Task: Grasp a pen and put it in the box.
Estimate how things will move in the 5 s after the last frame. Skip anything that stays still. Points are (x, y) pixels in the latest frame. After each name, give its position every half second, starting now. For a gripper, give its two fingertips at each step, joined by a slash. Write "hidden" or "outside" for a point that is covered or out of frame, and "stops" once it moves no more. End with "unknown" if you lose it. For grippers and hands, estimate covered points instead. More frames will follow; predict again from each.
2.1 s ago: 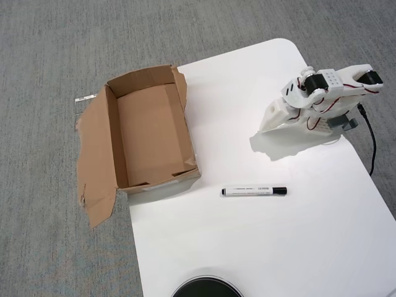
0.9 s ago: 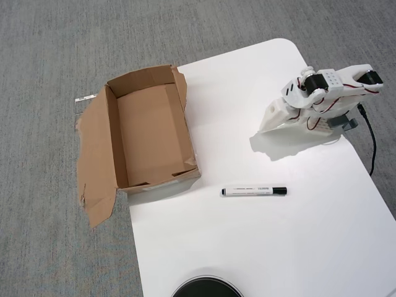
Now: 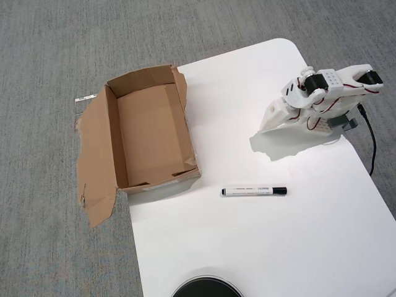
gripper: (261, 129)/(262, 129) (261, 129)/(262, 129) (261, 129)/(262, 129) (256, 120)/(257, 120) (257, 103)/(258, 104) (273, 77)/(273, 78) (273, 78)/(273, 79) (266, 85)/(266, 85) (262, 95)/(262, 94) (258, 117)/(258, 116) (247, 133)/(246, 133)

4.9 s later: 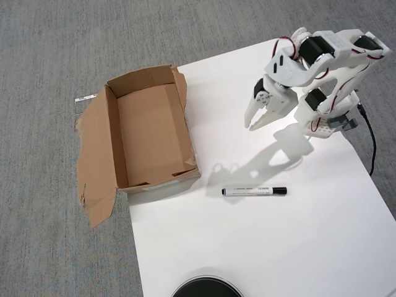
gripper: (248, 130)/(247, 129) (253, 153)/(244, 151) (254, 157)/(244, 156) (265, 167)/(254, 167) (266, 171)/(257, 165) (252, 196)/(249, 186) (241, 212)/(239, 203) (249, 202)/(248, 193) (254, 198)/(252, 189) (256, 195)/(255, 186) (265, 200)/(263, 191)

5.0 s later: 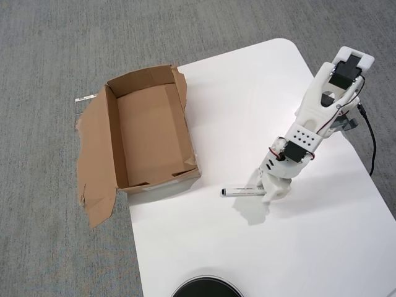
white marker pen with black cap: (254, 192) (255, 199) (255, 201) (247, 207) (227, 209) (180, 176) (156, 132) (137, 125) (137, 137) (146, 144) (148, 143)
gripper: (265, 200)/(263, 191) (265, 201)/(263, 194) (265, 201)/(265, 198) (261, 209)/(260, 206) (244, 215)/(243, 212) (188, 182)/(186, 179) (166, 145)/(166, 142) (147, 127)/(147, 125) (143, 143)/(143, 140) (150, 146)/(150, 144) (151, 146)/(152, 144)

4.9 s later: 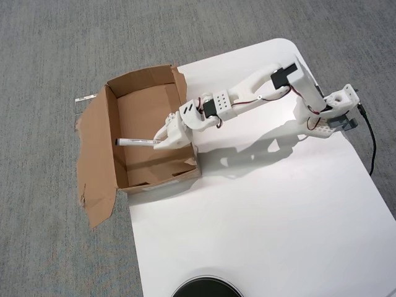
white marker pen with black cap: (148, 143) (151, 145) (154, 147) (155, 154) (155, 150) (155, 152) stops
gripper: (151, 147)/(151, 144) (151, 148)/(151, 138) (149, 146)/(149, 135) (140, 128)/(136, 113) (164, 110)/(157, 94) (184, 84)/(176, 64) (196, 70)/(189, 49) (232, 77)/(223, 59) (237, 73)/(228, 55) (261, 87)/(253, 72) (254, 110)/(248, 97)

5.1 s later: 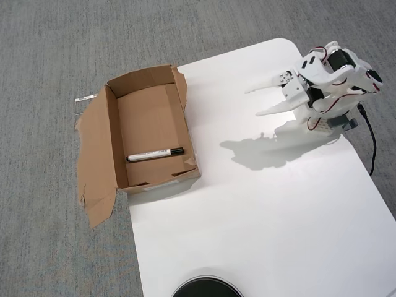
gripper: (253, 112)/(247, 99) (252, 121)/(246, 110) (256, 131)/(249, 121) (256, 131)/(250, 121) (258, 133)/(251, 123) (258, 133)/(252, 123) (258, 133)/(252, 123) (256, 132)/(258, 124) (254, 131)/(262, 129) stops

